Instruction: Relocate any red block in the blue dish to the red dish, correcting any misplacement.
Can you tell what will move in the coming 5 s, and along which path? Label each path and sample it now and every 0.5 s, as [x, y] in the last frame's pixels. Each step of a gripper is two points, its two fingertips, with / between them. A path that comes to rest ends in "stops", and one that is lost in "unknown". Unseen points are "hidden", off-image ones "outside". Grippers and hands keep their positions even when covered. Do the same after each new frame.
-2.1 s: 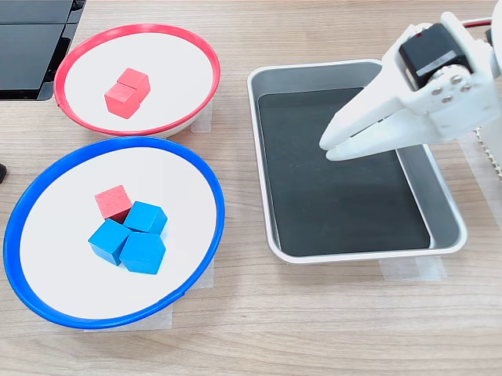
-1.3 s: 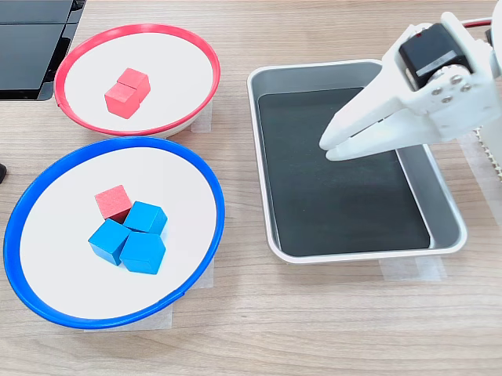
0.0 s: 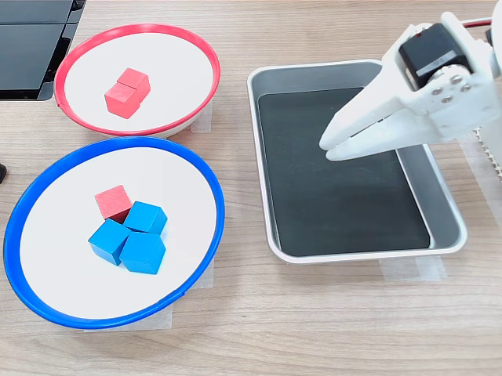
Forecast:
red cube: [115, 204] [115, 204] [115, 204] [115, 204] [115, 204] [115, 204] [115, 204] [118, 203] [123, 201] [128, 198] [104, 162]
gripper: [324, 152]/[324, 152] [328, 139]/[328, 139] [261, 76]/[261, 76] [183, 130]/[182, 129] [127, 173]/[124, 164] [116, 189]/[109, 167] [126, 210]/[117, 187] [120, 215]/[112, 193] [131, 207]/[127, 194] [133, 207]/[133, 206] [110, 180]/[110, 179]

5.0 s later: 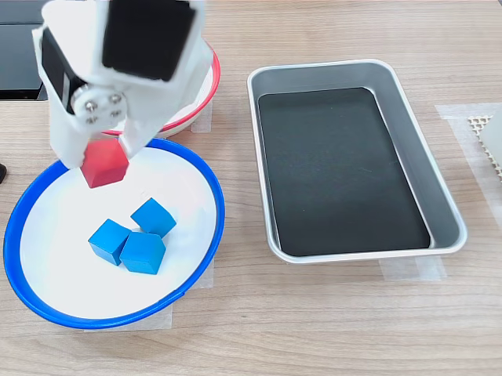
red cube: [104, 162] [114, 47] [150, 81] [154, 94] [156, 103] stops
gripper: [110, 180]/[110, 179] [112, 56]/[112, 55] [152, 91]/[151, 90] [163, 103]/[152, 89] [148, 98]/[134, 79] [185, 58]/[175, 39] [275, 100]/[275, 99] [297, 139]/[296, 139] [312, 139]/[312, 139] [321, 143]/[321, 142] [321, 141]/[321, 140]

